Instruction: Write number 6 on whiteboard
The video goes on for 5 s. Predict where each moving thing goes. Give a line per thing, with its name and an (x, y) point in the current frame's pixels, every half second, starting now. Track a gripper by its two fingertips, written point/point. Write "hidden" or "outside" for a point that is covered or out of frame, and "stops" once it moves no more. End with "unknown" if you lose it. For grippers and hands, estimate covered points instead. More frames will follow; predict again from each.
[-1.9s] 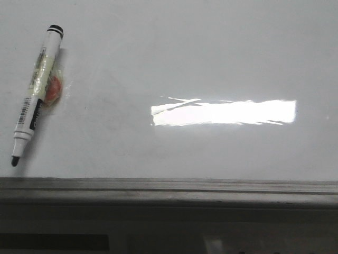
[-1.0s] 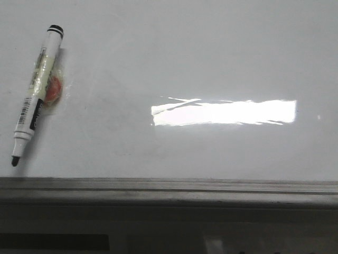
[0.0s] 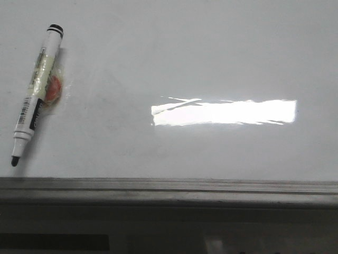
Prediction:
white marker with taped red magnet: (37, 94) (37, 94) (37, 94) (37, 94) (40, 92) (54, 89) (81, 78) (99, 66) (103, 63) (104, 63) (106, 64)
left gripper: outside outside outside (35, 107)/(25, 102) (45, 109)/(32, 103) (61, 112)/(42, 102) (80, 113)/(61, 94) (94, 108)/(75, 83) (97, 107)/(78, 80) (98, 107)/(80, 80) (89, 105)/(70, 73)
right gripper: outside outside outside outside outside outside outside outside (203, 0)/(231, 5) (146, 0)/(181, 18) (130, 11)/(164, 28)

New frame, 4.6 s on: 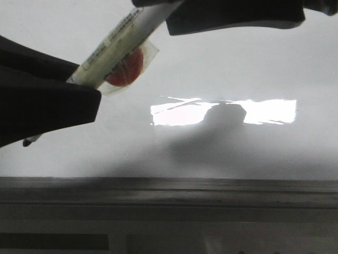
white marker with taped red magnet: (105, 63) (107, 64) (109, 64) (110, 64) (111, 64) (113, 62) (118, 49) (128, 32) (128, 37) (140, 4) (161, 6)
left gripper: (98, 107)/(80, 80) (87, 105)/(67, 71) (75, 103)/(54, 62) outside outside outside outside outside outside outside outside
right gripper: (132, 0)/(168, 21) (130, 14)/(163, 30) (128, 27)/(158, 39) (127, 33)/(157, 42) (128, 33)/(157, 42) (129, 32)/(158, 40) (132, 19)/(162, 26) (143, 2)/(172, 5) (141, 9)/(172, 18) (135, 0)/(164, 0) outside

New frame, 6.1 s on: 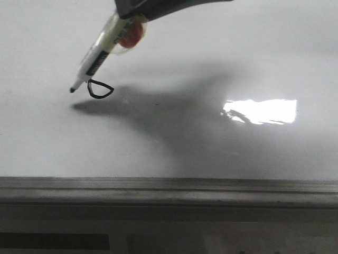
white marker with taped red magnet: (110, 37) (52, 65) (61, 77) (87, 78) (83, 82) (52, 71) (33, 64) (41, 67) (40, 70) (39, 74) (39, 74)
left gripper: outside outside (78, 121)/(52, 86) (100, 121)/(76, 88) (94, 120)/(71, 95) (66, 103)/(46, 96) (50, 92)/(16, 54) (62, 89)/(14, 22) (34, 70)/(23, 22) (0, 56)/(32, 25) outside
right gripper: (117, 5)/(144, 10) (51, 23)/(95, 29) (64, 37)/(103, 40) (92, 44)/(126, 42) (71, 43)/(132, 42) (52, 39)/(138, 40) (47, 38)/(140, 40) (48, 40)/(140, 41) outside outside outside

